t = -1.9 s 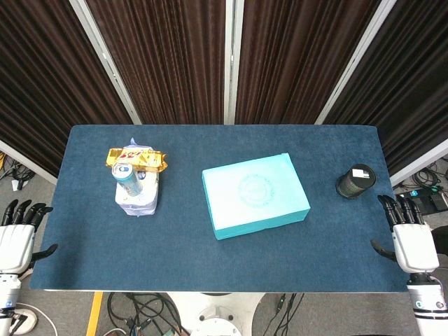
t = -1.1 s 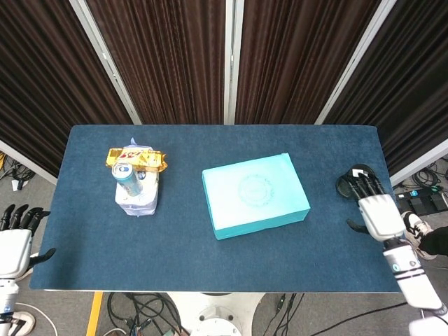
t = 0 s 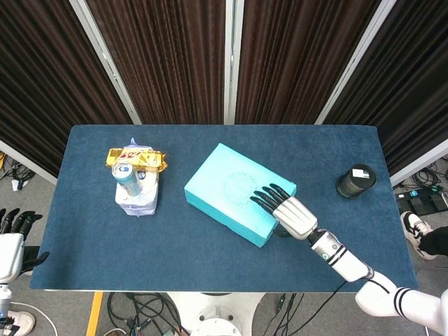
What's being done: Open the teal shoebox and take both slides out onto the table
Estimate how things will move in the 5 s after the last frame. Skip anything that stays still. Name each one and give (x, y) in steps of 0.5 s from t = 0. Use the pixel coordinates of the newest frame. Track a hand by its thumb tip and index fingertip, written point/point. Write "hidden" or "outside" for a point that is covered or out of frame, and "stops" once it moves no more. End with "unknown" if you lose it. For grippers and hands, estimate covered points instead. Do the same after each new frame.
teal shoebox: (240, 195) (240, 195) (238, 195) (234, 192) (235, 186) (253, 160) (253, 163) stops
left robot hand: (48, 253)/(43, 216) (49, 256)/(44, 219) (49, 257)/(42, 220) (49, 258)/(44, 222) (51, 259)/(47, 222) (53, 260)/(48, 223) stops
right robot hand: (274, 232)/(251, 197) (287, 220)/(265, 187) (283, 212)/(267, 190) (279, 211)/(268, 192) (288, 198)/(281, 173) (300, 156)/(313, 146) (300, 149)/(324, 116) (277, 182)/(283, 147) (257, 208)/(246, 177) (253, 207)/(243, 176) (252, 212)/(240, 181)

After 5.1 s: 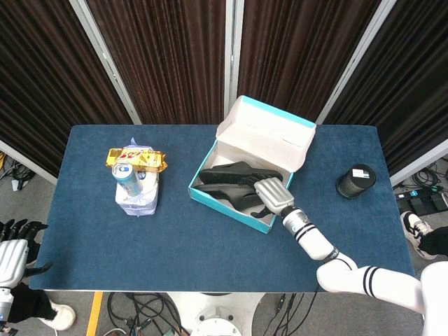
black slide sandal: (236, 195) (235, 191) (235, 195) (237, 190) (226, 200) (204, 231) (178, 244) (176, 232) stops
left robot hand: (52, 263)/(48, 226) (51, 265)/(47, 228) (52, 265)/(48, 228) (51, 266)/(47, 229) (50, 264)/(46, 227) (49, 265)/(45, 228) (49, 266)/(45, 229) (46, 267)/(41, 230) (50, 265)/(45, 228) (47, 268)/(41, 231) (45, 268)/(40, 233)
right robot hand: (251, 213)/(239, 182) (247, 209)/(236, 182) (242, 207)/(235, 186) (245, 203)/(238, 182) (249, 211)/(237, 187) (234, 235)/(211, 215) (210, 246)/(182, 228) (203, 225)/(182, 179) (243, 191)/(226, 148) (238, 190)/(224, 161) (236, 188)/(221, 159)

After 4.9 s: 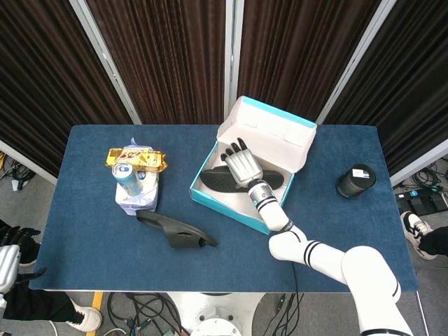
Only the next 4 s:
black slide sandal: (242, 178) (242, 181) (239, 179) (243, 193) (252, 237) (255, 255) (253, 248) stops
left robot hand: (46, 268)/(41, 232) (45, 270)/(39, 233) (46, 268)/(40, 232) (48, 266)/(44, 229) (49, 267)/(44, 231) (49, 268)/(44, 232) (49, 269)/(45, 232) (51, 265)/(46, 228) (55, 255)/(48, 220)
right robot hand: (237, 188)/(222, 157) (232, 190)/(218, 166) (232, 188)/(217, 163) (243, 201)/(226, 177) (246, 241)/(234, 222) (244, 258)/(231, 241) (234, 255)/(217, 237) (272, 237)/(252, 202) (363, 239)/(372, 193)

